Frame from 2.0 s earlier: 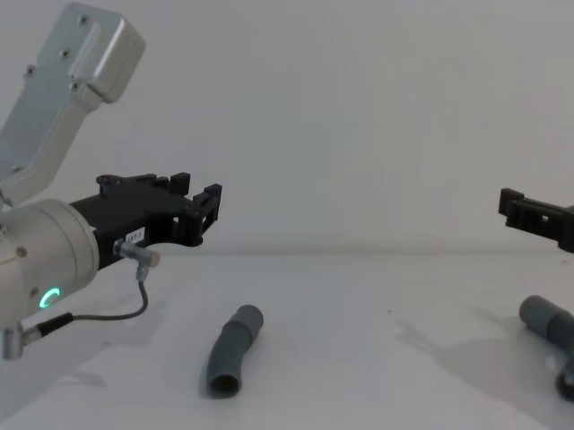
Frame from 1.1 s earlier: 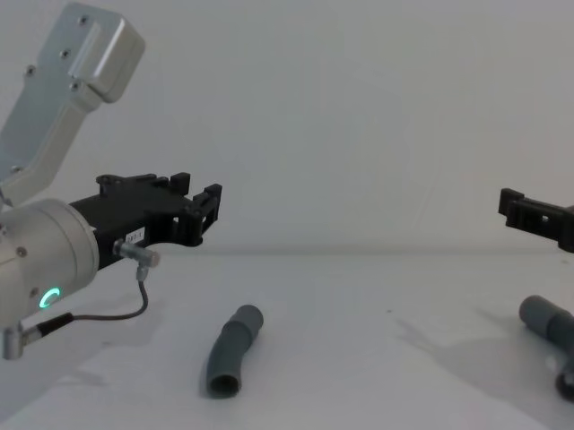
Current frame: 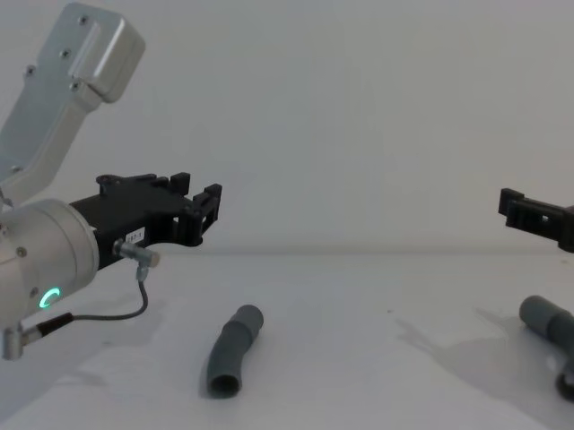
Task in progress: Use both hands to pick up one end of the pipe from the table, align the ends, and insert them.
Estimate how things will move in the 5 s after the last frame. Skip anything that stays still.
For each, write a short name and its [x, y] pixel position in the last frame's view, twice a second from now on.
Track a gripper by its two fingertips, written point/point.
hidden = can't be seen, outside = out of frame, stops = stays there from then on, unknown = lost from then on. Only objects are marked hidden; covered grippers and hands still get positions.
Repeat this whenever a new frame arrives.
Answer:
left gripper: [214, 193]/[181, 181] [224, 208]/[175, 191] [233, 223]/[170, 200] [242, 238]/[164, 210] [249, 283]/[173, 251] [257, 304]/[181, 271] [265, 329]/[191, 295] [274, 341]/[202, 309] [271, 342]/[212, 315] [268, 344]/[222, 320] [261, 343]/[241, 329]

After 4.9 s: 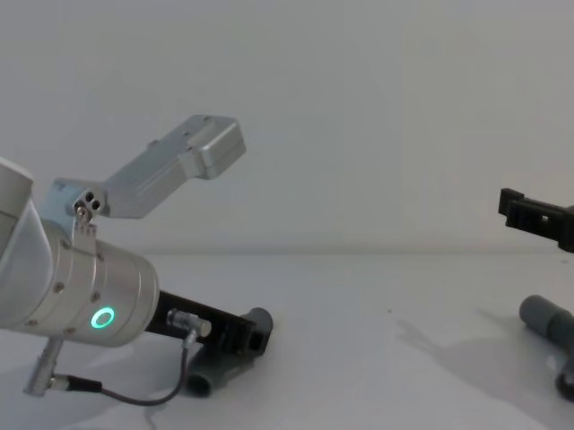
right gripper: [509, 201]/[572, 213] [509, 201]/[572, 213] [509, 201]/[572, 213] [509, 201]/[572, 213] [512, 213]/[572, 219] [517, 242]/[572, 237] [518, 279]/[572, 267] [516, 308]/[572, 292] [517, 330]/[572, 310] [519, 342]/[572, 320] [523, 345]/[572, 324]

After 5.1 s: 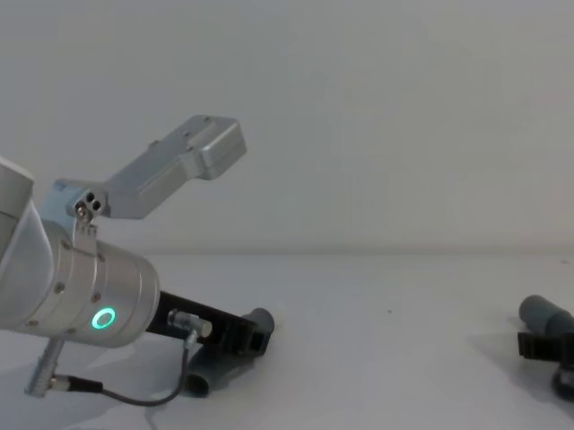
gray hose with white connector: [231, 349] [231, 349] [231, 349] [230, 314] [231, 260] [209, 228] [200, 213] [201, 210] [217, 214] [233, 218] [243, 220]
gray hose with open socket: [560, 340] [547, 334] [549, 332] [548, 287] [540, 235] [528, 224] [522, 230] [519, 247] [515, 251] [511, 256] [508, 258]
left gripper: [261, 343]/[241, 329] [261, 343]/[241, 329] [261, 342]/[241, 328] [263, 308]/[242, 295] [267, 257]/[245, 240] [246, 232]/[224, 207] [237, 221]/[218, 192] [235, 219]/[223, 189] [250, 225]/[242, 193] [265, 232]/[261, 197] [276, 237]/[273, 199]
right gripper: [524, 345]/[572, 324] [541, 345]/[567, 332] [544, 343]/[570, 331] [544, 298]/[568, 288] [536, 249]/[559, 236] [531, 241]/[551, 226] [533, 252]/[551, 234] [542, 276]/[555, 254] [534, 279]/[547, 255] [527, 283]/[539, 256] [523, 284]/[533, 256]

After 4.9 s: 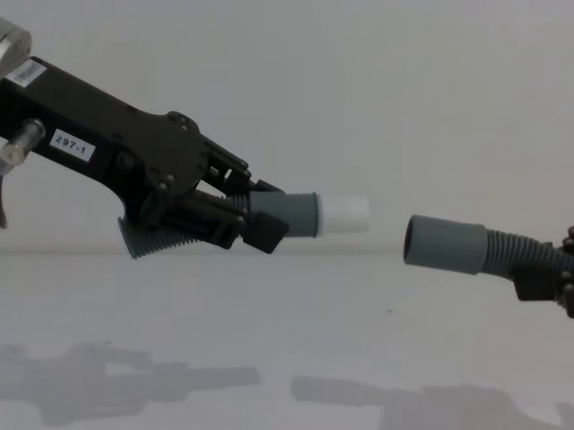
gray hose with white connector: [243, 219] [243, 223] [240, 228] [238, 232] [233, 240] [235, 244] [241, 245] [249, 245] [258, 245] [267, 243] [272, 241]
gray hose with open socket: [509, 258] [508, 255] [507, 250] [500, 261] [495, 265] [489, 269] [485, 273] [482, 271] [481, 263] [477, 264] [475, 264]
left gripper: [275, 236]/[273, 198] [275, 240]/[273, 203] [271, 245]/[269, 208] [269, 248]/[266, 211] [264, 257]/[262, 220] [265, 261]/[263, 224] [271, 262]/[269, 226] [279, 262]/[277, 227] [287, 262]/[284, 227] [295, 259]/[292, 225] [299, 257]/[296, 223]
right gripper: [523, 285]/[534, 256] [522, 282]/[533, 253] [521, 278]/[532, 249] [513, 287]/[525, 257] [505, 289]/[518, 260] [498, 293]/[512, 263] [493, 296]/[507, 266] [489, 293]/[503, 263] [486, 285]/[500, 256] [481, 285]/[495, 257] [478, 288]/[492, 258]

